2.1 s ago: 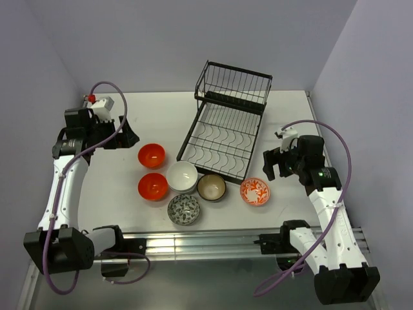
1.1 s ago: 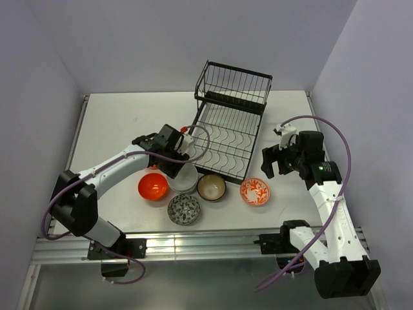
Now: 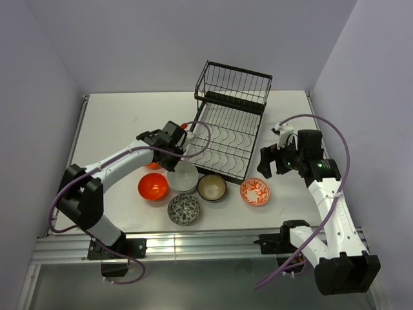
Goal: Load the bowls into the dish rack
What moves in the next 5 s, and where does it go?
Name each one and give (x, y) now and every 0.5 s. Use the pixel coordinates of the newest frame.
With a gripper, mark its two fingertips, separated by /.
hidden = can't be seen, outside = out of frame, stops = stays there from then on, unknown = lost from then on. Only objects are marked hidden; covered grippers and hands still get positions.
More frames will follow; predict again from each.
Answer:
white bowl: (183, 175) (187, 163) (188, 160) (189, 160) (191, 159) stops
robot's left gripper: (171, 168)/(172, 169) (175, 154)/(176, 155) (174, 144)/(175, 145) (178, 148)/(179, 149) (182, 151)/(183, 151) (183, 151)/(183, 151) (180, 150)/(187, 154) (175, 150)/(186, 154) (177, 152)/(188, 156) (186, 156)/(186, 156) (184, 157)/(184, 157)
robot's right gripper: (258, 168)/(276, 160) (249, 165)/(264, 158) (220, 160)/(229, 155) (200, 159)/(209, 157) (188, 163)/(197, 162) (189, 162)/(196, 162) (189, 165)/(196, 164) (190, 165)/(198, 163) stops

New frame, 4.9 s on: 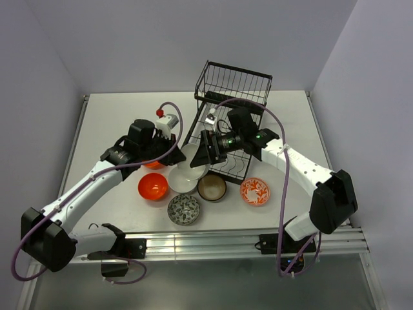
white bowl: (193, 161) (192, 161) (195, 159) (200, 157) (210, 151) hidden hidden hidden hidden (228, 128) (230, 129)
robot's left gripper: (184, 157)/(185, 157) (184, 156)/(184, 156) (182, 155)/(187, 157) (177, 153)/(190, 158) (169, 154)/(187, 158) (159, 144)/(177, 146) (154, 142)/(173, 145) (152, 141)/(171, 144) (148, 140)/(168, 143) stops
robot's right gripper: (191, 165)/(201, 164) (193, 162)/(201, 163) (194, 162)/(203, 162) (199, 159)/(209, 157) (207, 157)/(219, 151) (211, 156)/(223, 143) (215, 151)/(225, 136) (219, 144)/(226, 127) (223, 142)/(226, 127) (228, 137)/(230, 122) (233, 134)/(235, 120)

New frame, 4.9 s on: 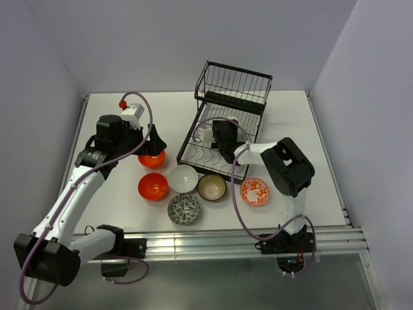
white bowl: (229, 129) (234, 129) (236, 128) (237, 128) (238, 130) (239, 132) (239, 132) (239, 132) (239, 132) (239, 132) hidden
robot's left gripper: (146, 142)/(165, 144) (146, 141)/(165, 144) (145, 141)/(165, 144) (145, 141)/(164, 143) (145, 141)/(164, 144) (145, 141)/(164, 144) (145, 141)/(165, 144) (145, 142)/(164, 146) (150, 145)/(165, 149) (154, 164)/(165, 171) (163, 170)/(173, 178)
robot's right gripper: (233, 135)/(234, 120) (237, 132)/(238, 117) (239, 132)/(240, 117) (239, 135)/(240, 118) (243, 138)/(244, 119) (238, 143)/(239, 124) (240, 145)/(241, 125) (236, 148)/(237, 128) (231, 153)/(234, 135) (218, 159)/(227, 140) (218, 169)/(228, 156)

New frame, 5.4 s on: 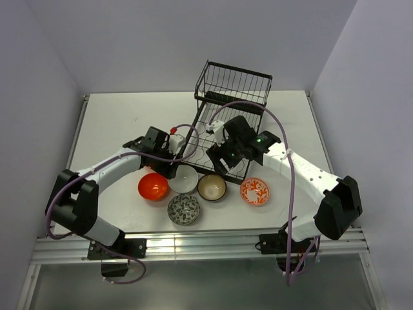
white bowl: (183, 179) (183, 172) (182, 162) (181, 149) (182, 147) (182, 147) (183, 148) (189, 149) (200, 147) hidden hidden
robot's left gripper: (164, 169)/(175, 176) (170, 175)/(175, 177) (173, 155)/(173, 155) (169, 141)/(169, 141) (174, 140)/(174, 141) (174, 141)/(174, 141) (173, 141)/(179, 142) (170, 140)/(183, 144) (163, 142)/(180, 144) (160, 142)/(177, 144) (159, 142)/(176, 143)
robot's right gripper: (216, 170)/(228, 158) (215, 167)/(230, 157) (207, 162)/(221, 154) (190, 144)/(202, 142) (184, 147)/(195, 147) (184, 149)/(191, 150) (184, 150)/(192, 151) (189, 151)/(198, 151) (198, 152)/(210, 149) (211, 148)/(225, 138) (212, 148)/(223, 133)

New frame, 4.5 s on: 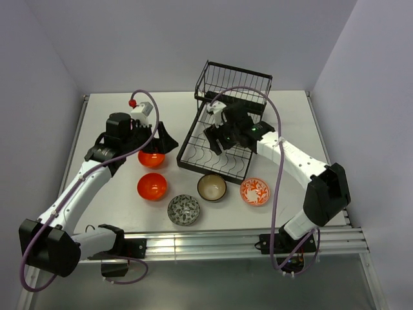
white bowl: hidden hidden hidden hidden (217, 131) (217, 128) (217, 123) (217, 121) stops
robot's right gripper: (211, 148)/(225, 138) (212, 148)/(223, 133) (214, 139)/(221, 123) (215, 142)/(218, 125) (216, 137)/(218, 121) (220, 135)/(221, 120) (219, 128)/(220, 113) (220, 128)/(221, 113) (220, 133)/(221, 114) stops

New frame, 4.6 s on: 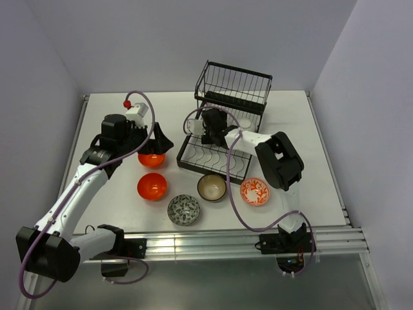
white bowl: (243, 130) (243, 130) (243, 130) (243, 130) (243, 130) (243, 130) (243, 130) (243, 130) (242, 127) (242, 122) (241, 120)
robot's right gripper: (221, 133)/(222, 114) (218, 136)/(219, 116) (218, 138)/(219, 125) (219, 135)/(219, 135) (218, 135)/(218, 135) (224, 127)/(224, 127) (224, 127)/(224, 127) (234, 143)/(234, 143) (243, 141)/(243, 141) (245, 130)/(245, 130) (229, 134)/(229, 134)

